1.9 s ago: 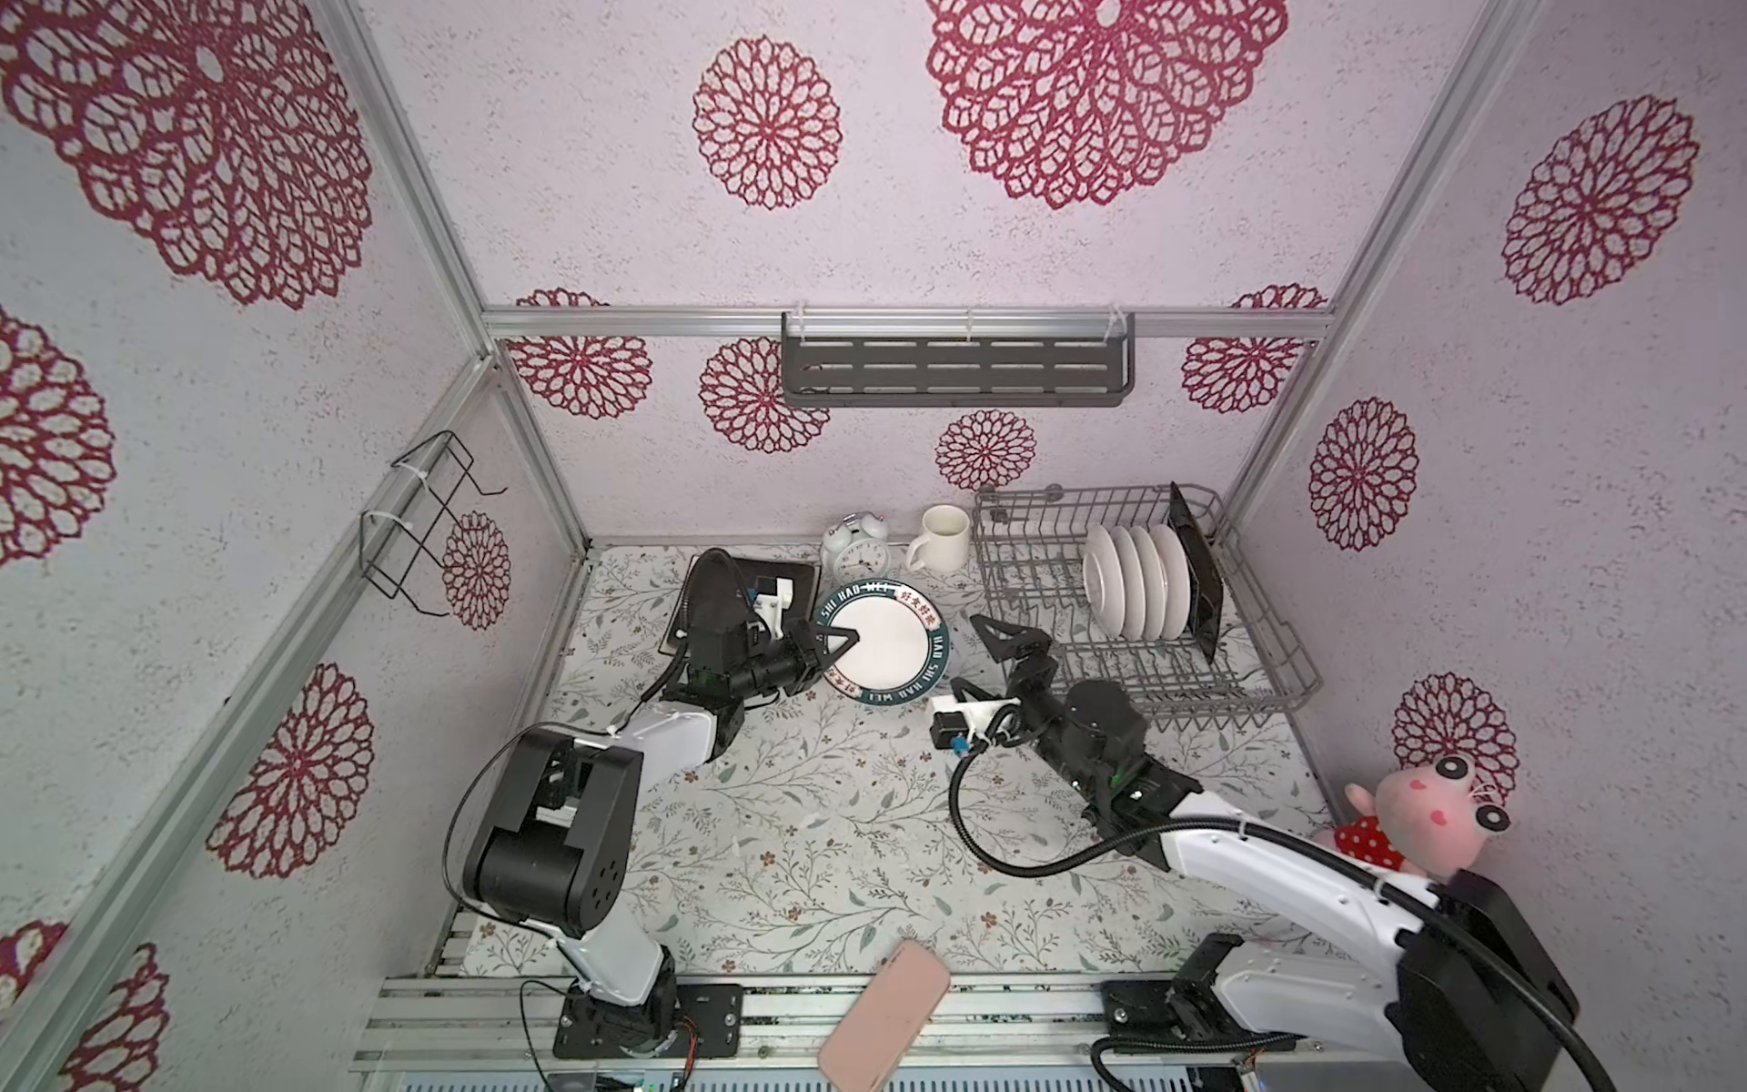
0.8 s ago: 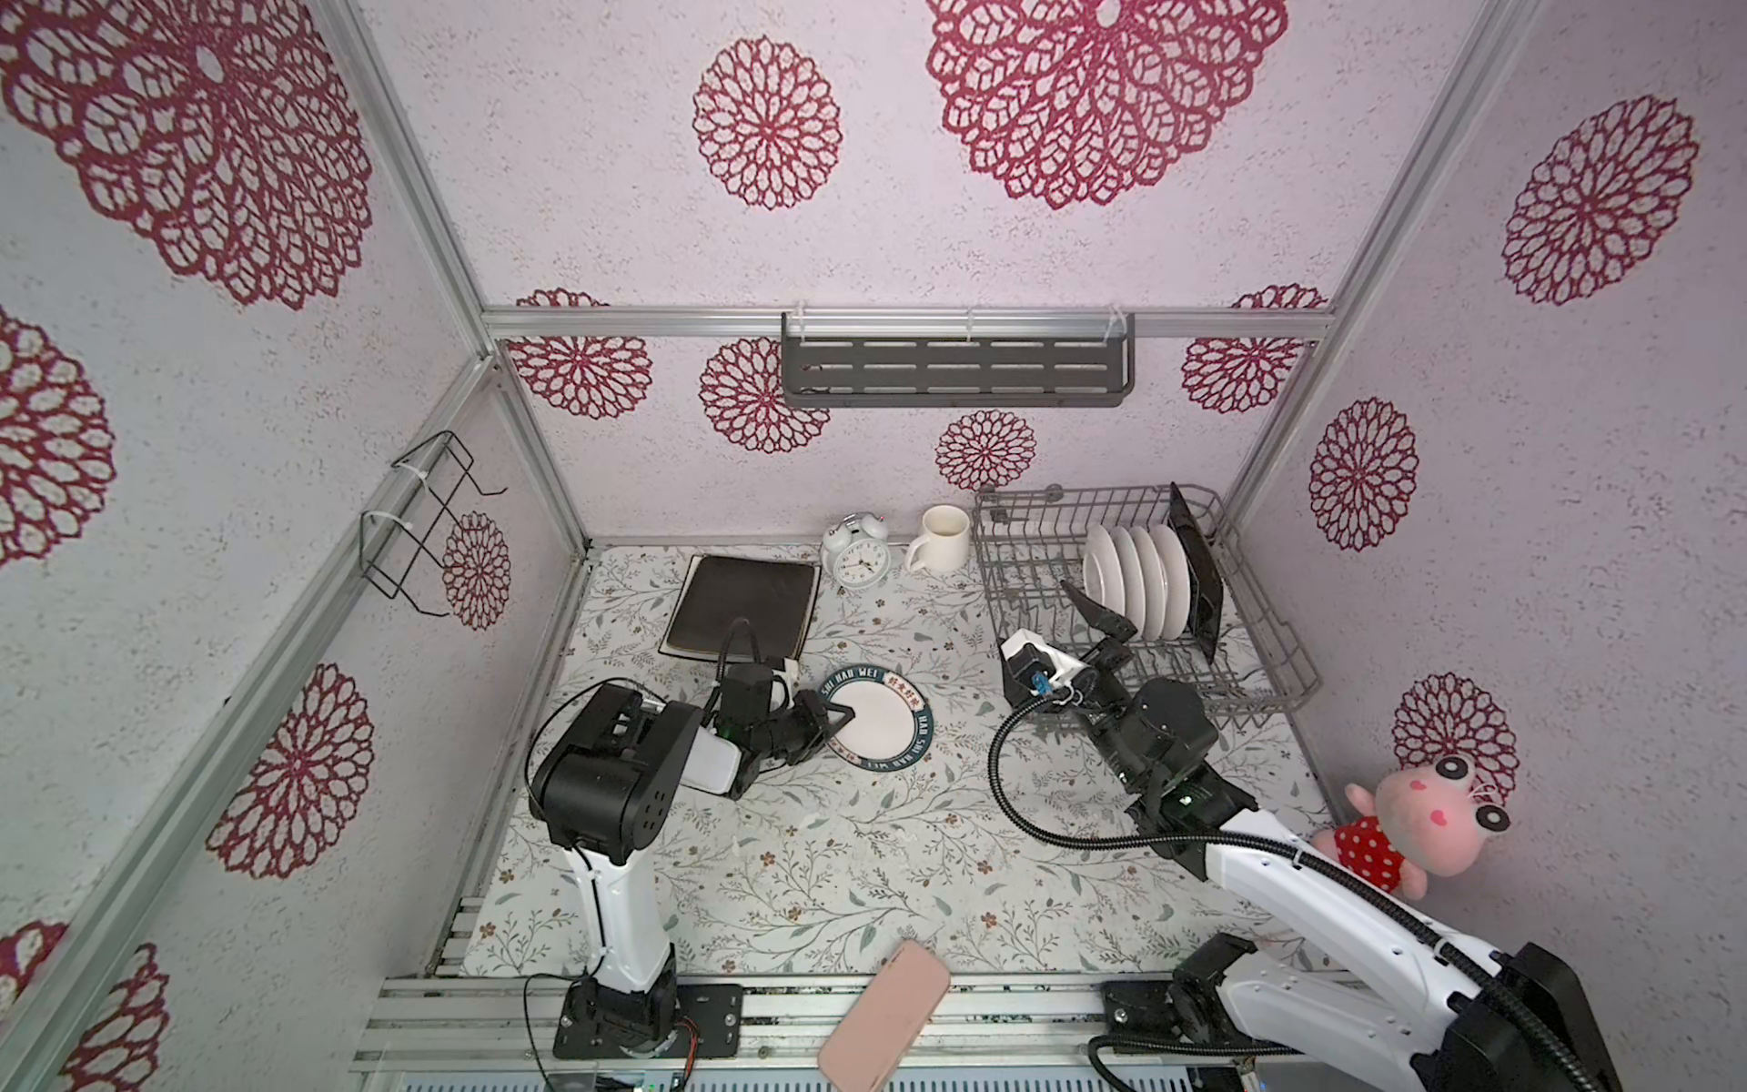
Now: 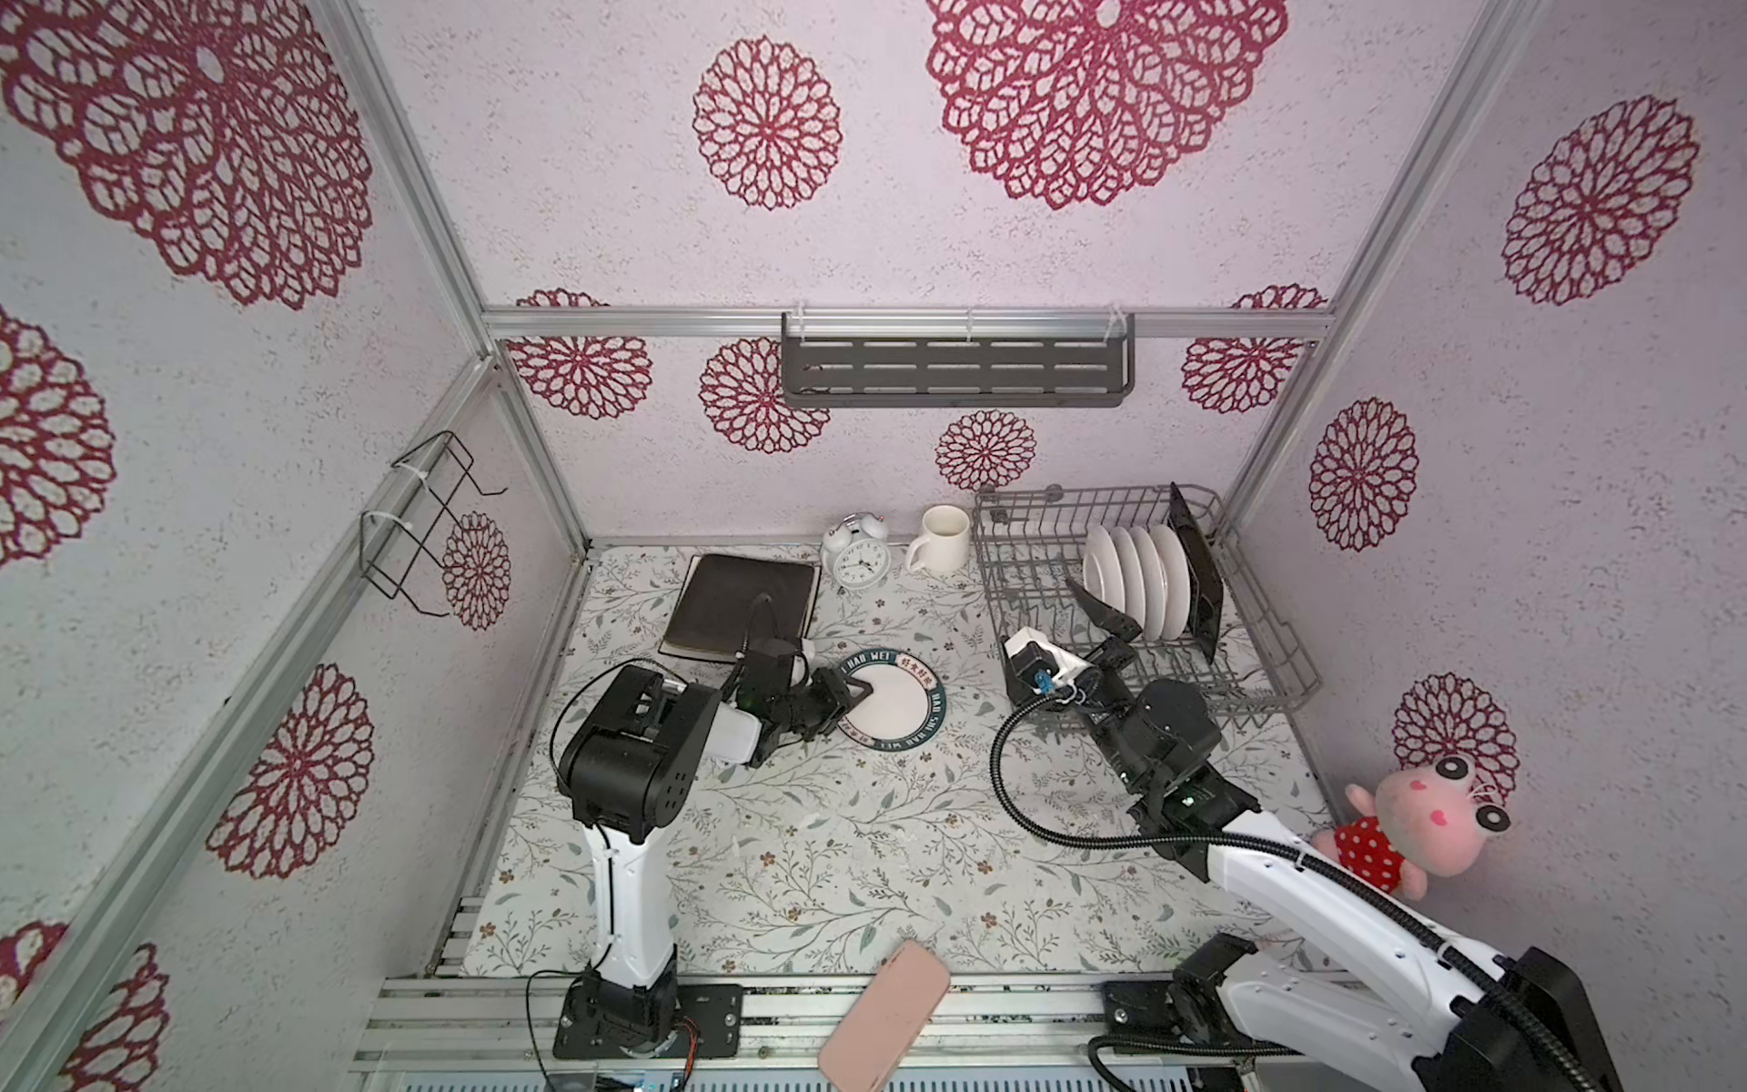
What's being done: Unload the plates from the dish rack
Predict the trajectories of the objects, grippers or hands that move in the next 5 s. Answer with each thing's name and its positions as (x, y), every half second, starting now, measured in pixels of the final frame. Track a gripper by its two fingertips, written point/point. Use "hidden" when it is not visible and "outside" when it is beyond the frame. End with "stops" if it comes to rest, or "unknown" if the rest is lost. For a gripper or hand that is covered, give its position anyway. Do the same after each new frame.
robot's left gripper: (857, 705)/(870, 691) (849, 706)/(884, 674) (816, 715)/(865, 687) (763, 694)/(825, 674) (711, 621)/(784, 607) (711, 568)/(787, 564) (731, 588)/(804, 584) (751, 598)/(821, 595) (752, 594)/(822, 590) (753, 597)/(823, 593) (758, 607)/(826, 603)
robot's right gripper: (1005, 637)/(1067, 583) (1008, 636)/(1069, 582) (1012, 631)/(1074, 579) (1050, 556)/(1130, 521) (1090, 546)/(1170, 545) (1089, 570)/(1162, 569) (1093, 583)/(1148, 582) (1094, 584)/(1135, 580) (1092, 581)/(1118, 577) (1091, 582)/(1102, 580) (1092, 581)/(1101, 580)

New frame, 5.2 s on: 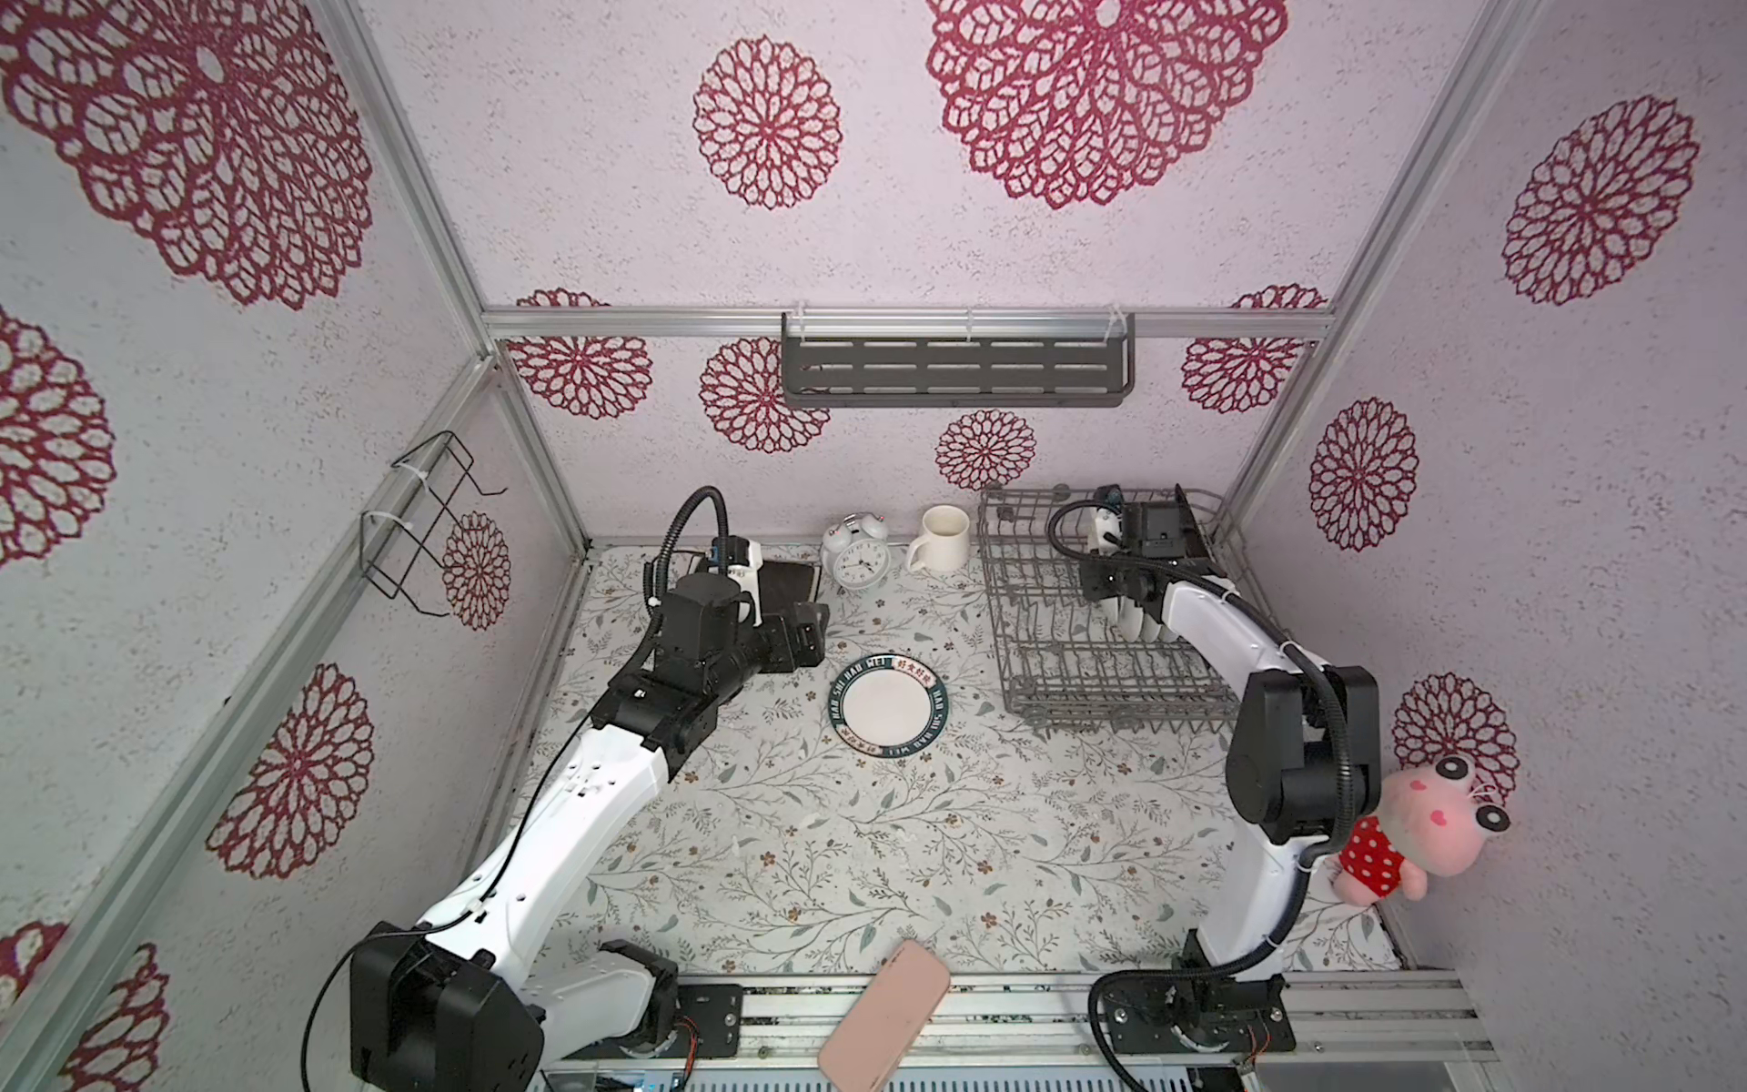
white plate with green lettered rim: (1103, 560) (1074, 551) (1046, 541) (974, 560) (908, 571) (879, 577) (861, 583) (843, 590) (843, 592) (849, 609) (853, 632)
robot's left gripper: (760, 615)/(828, 611) (764, 618)/(831, 614) (773, 616)/(838, 612) (782, 602)/(845, 599) (769, 589)/(803, 565) (786, 604)/(811, 575) (806, 608)/(826, 586) (821, 600)/(830, 590) (821, 603)/(825, 597) (824, 614)/(828, 609) (830, 633)/(834, 628)
robot's right gripper: (1096, 566)/(1104, 564) (1123, 526)/(1130, 524) (1091, 523)/(1099, 520) (985, 589)/(990, 581) (923, 601)/(925, 593) (879, 608)/(880, 602) (860, 623)/(860, 616) (854, 625)/(853, 618) (854, 625)/(853, 618) (878, 651)/(882, 596) (980, 649)/(1043, 587)

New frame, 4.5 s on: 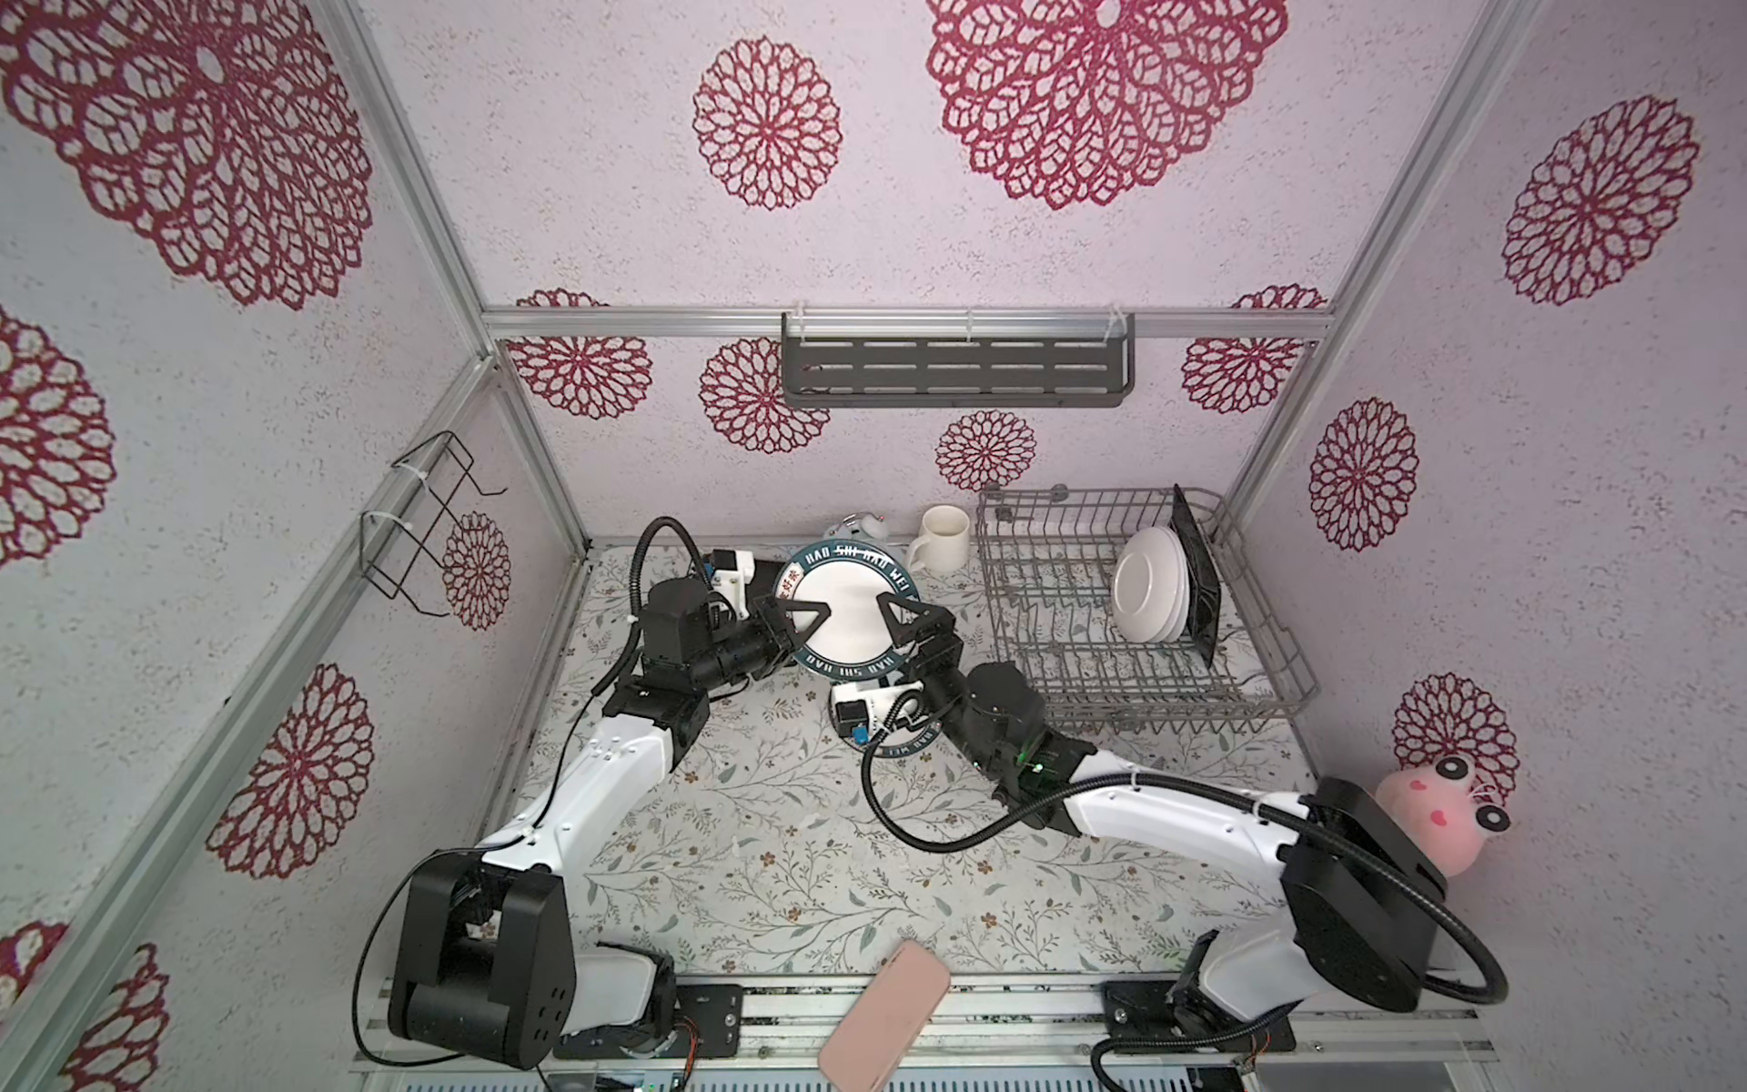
white plate with green lettered rim: (849, 609) (853, 632) (858, 654) (864, 675) (875, 693) (883, 700) stops
robot's left gripper: (824, 614)/(828, 609) (830, 633)/(834, 628) (838, 657)/(841, 652) (843, 682)/(847, 677) (851, 703)/(856, 698) (859, 707)/(863, 702) (864, 702)/(868, 696) (869, 706)/(875, 699) (866, 717)/(880, 698) (863, 700)/(884, 680) (860, 714)/(871, 705)
robot's right gripper: (878, 651)/(882, 596) (981, 649)/(1043, 587) (1055, 610)/(1127, 590) (1053, 606)/(1117, 599) (1054, 608)/(1118, 603) (1057, 609)/(1116, 606) (1055, 614)/(1113, 612) stops

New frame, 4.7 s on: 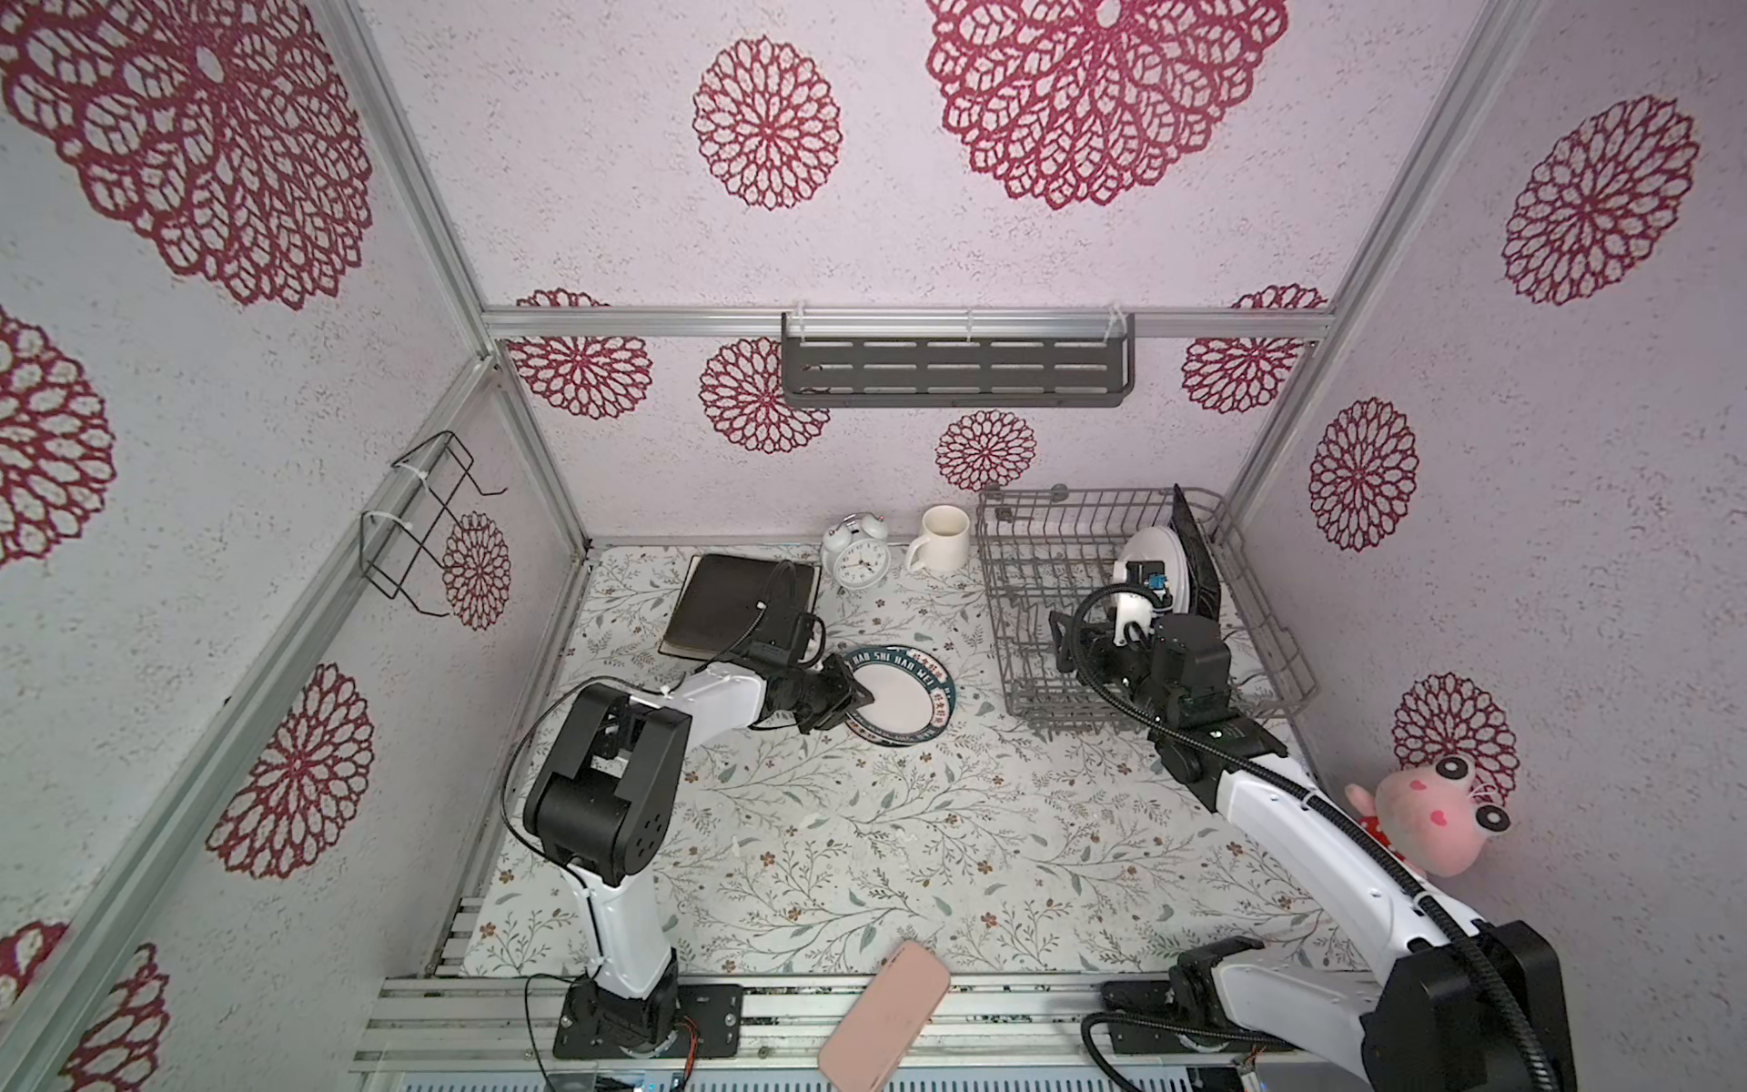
robot's left gripper: (862, 709)/(874, 699) (856, 720)/(873, 705) (844, 726)/(864, 712) (841, 729)/(856, 719) (845, 727)/(858, 720) (842, 732)/(864, 718) (827, 693)/(866, 672) (818, 689)/(860, 668) stops
robot's right gripper: (1053, 616)/(1109, 613) (1055, 622)/(1112, 618) (1056, 621)/(1112, 616) (1057, 621)/(1111, 615) (1057, 627)/(1110, 622) (1062, 631)/(1116, 625) (1143, 576)/(1192, 589) (1154, 590)/(1186, 609) (1153, 604)/(1189, 620) (1146, 603)/(1178, 616) (1131, 601)/(1163, 609)

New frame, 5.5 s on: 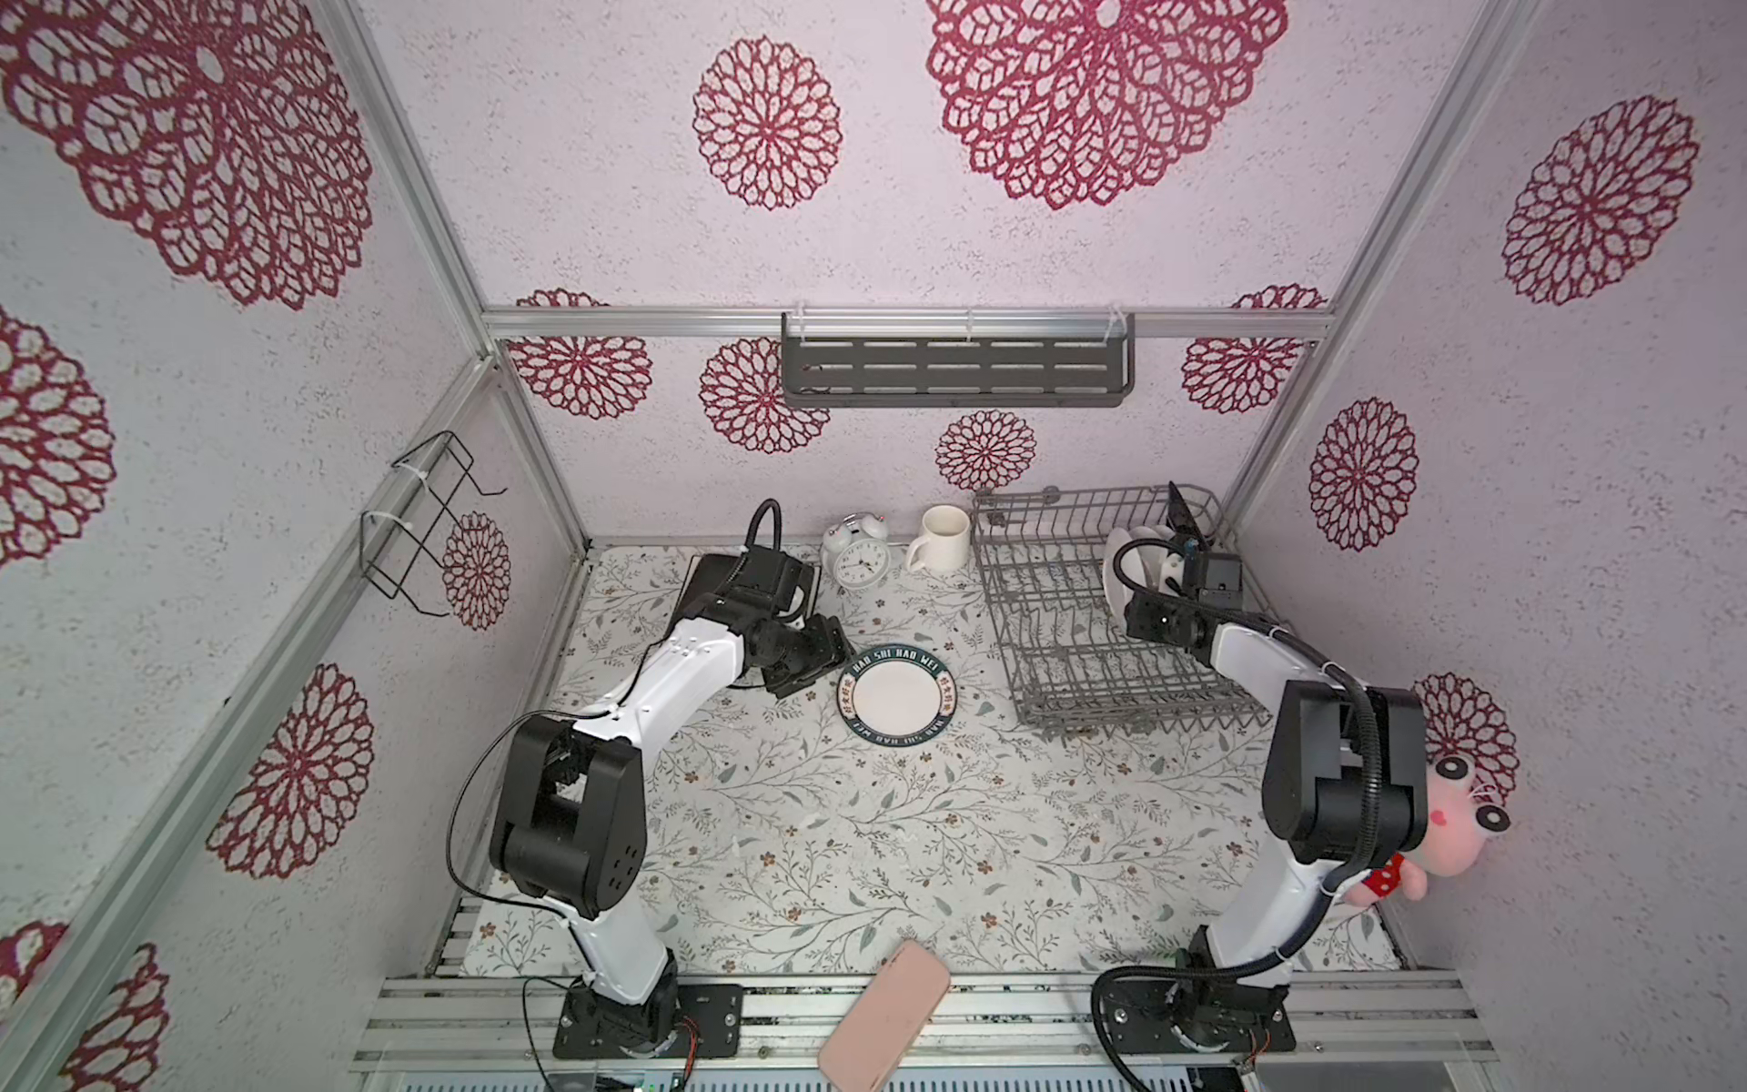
white plate with green lettered rim: (1130, 581) (1130, 581) (1130, 581) (1130, 580) (1130, 579) (1131, 571) (1116, 546) (1055, 521) (964, 534) (923, 554) (882, 574)
robot's left gripper: (815, 679)/(856, 657) (818, 680)/(858, 658) (820, 681)/(860, 659) (822, 679)/(862, 657) (825, 678)/(865, 655) (828, 682)/(867, 659) (830, 680)/(869, 657) (814, 651)/(850, 625) (795, 602)/(831, 570) (798, 600)/(826, 568) (817, 604)/(827, 591)
robot's right gripper: (1129, 610)/(1158, 615) (1120, 606)/(1146, 608) (1121, 595)/(1139, 595) (1122, 585)/(1131, 585) (1114, 583)/(1119, 582) (1117, 574)/(1123, 574) (1109, 553)/(1114, 553) (1058, 547)/(1063, 545) (966, 587)/(969, 581) (910, 627)/(911, 621) (892, 625)/(892, 619)

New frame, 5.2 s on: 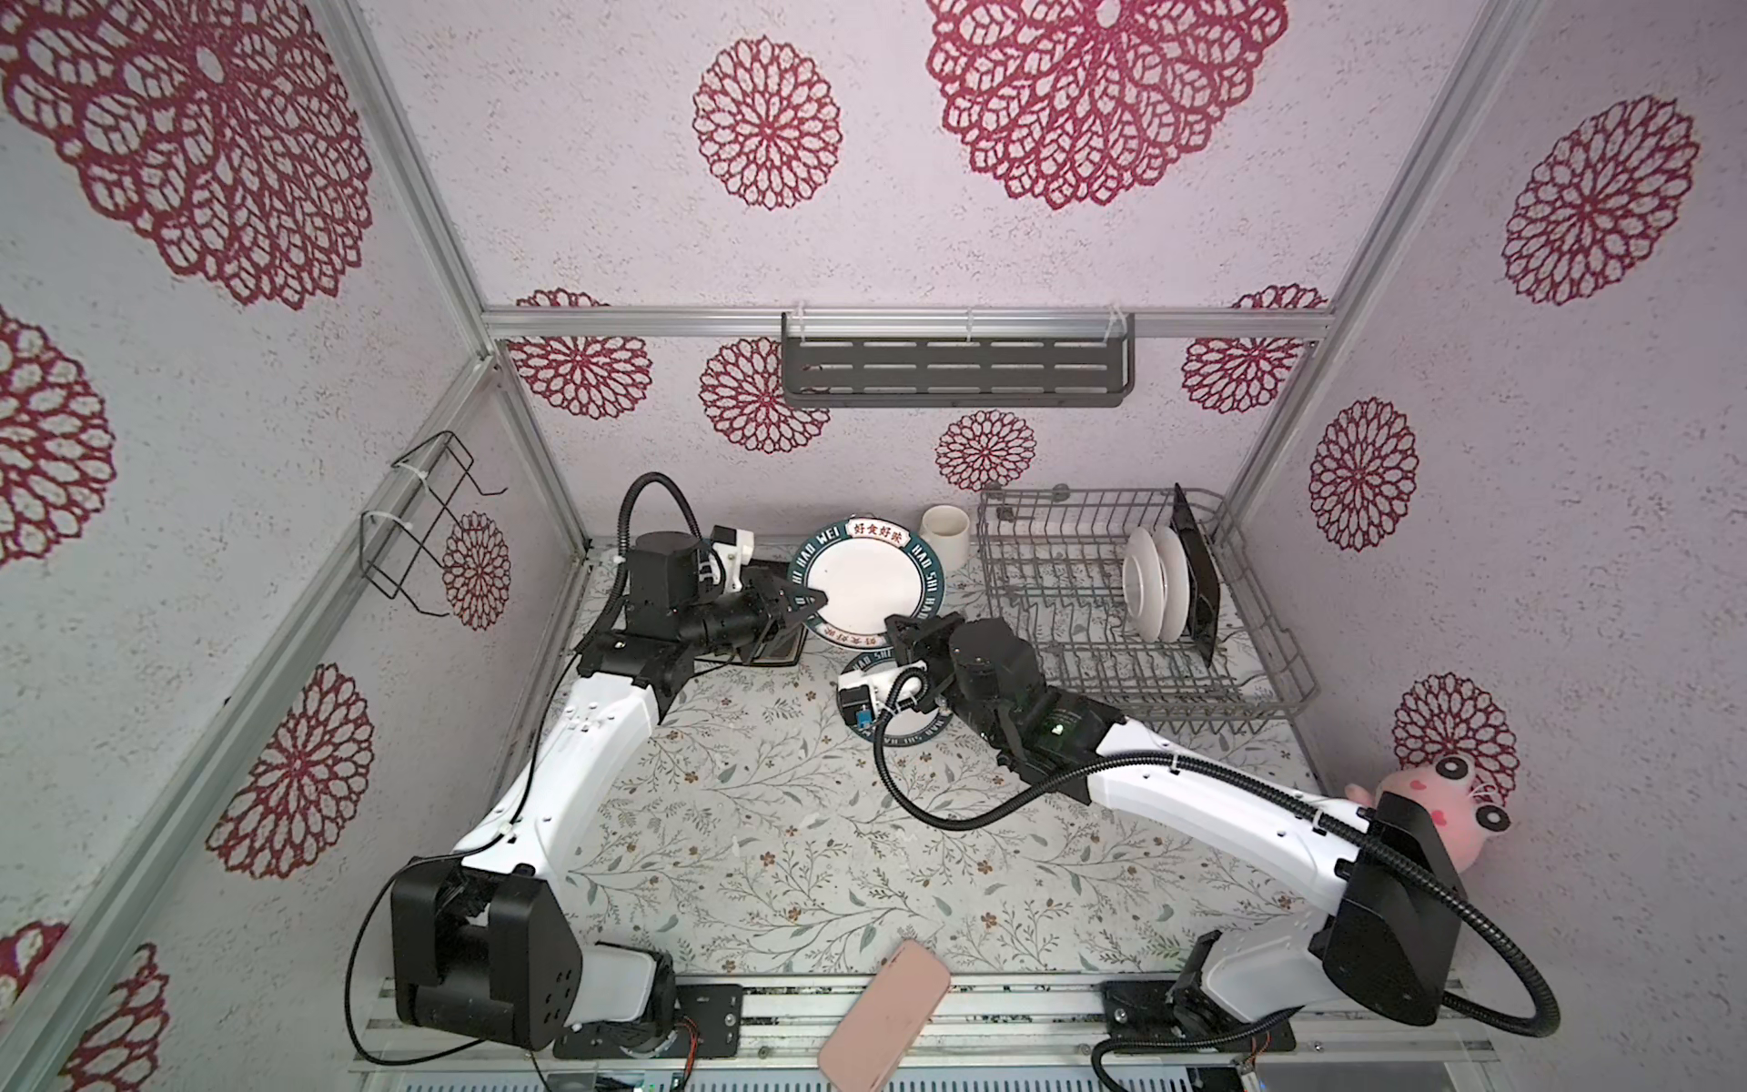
white plate with green lettered rim: (865, 581) (865, 590) (865, 603) (868, 626) (881, 669) (882, 690) (885, 696) (889, 692) (895, 687) stops
robot's left gripper: (824, 604)/(827, 598) (825, 609)/(827, 605) (825, 620)/(828, 616) (828, 640)/(830, 636) (844, 683)/(847, 680) (846, 700)/(849, 697) (848, 709)/(851, 705) (850, 706)/(854, 702) (857, 698)/(860, 695) stops
robot's right gripper: (891, 626)/(891, 621) (893, 634)/(890, 622) (900, 648)/(895, 595) (947, 642)/(993, 571) (1044, 583)/(1120, 561) (1031, 611)/(1093, 599) stops

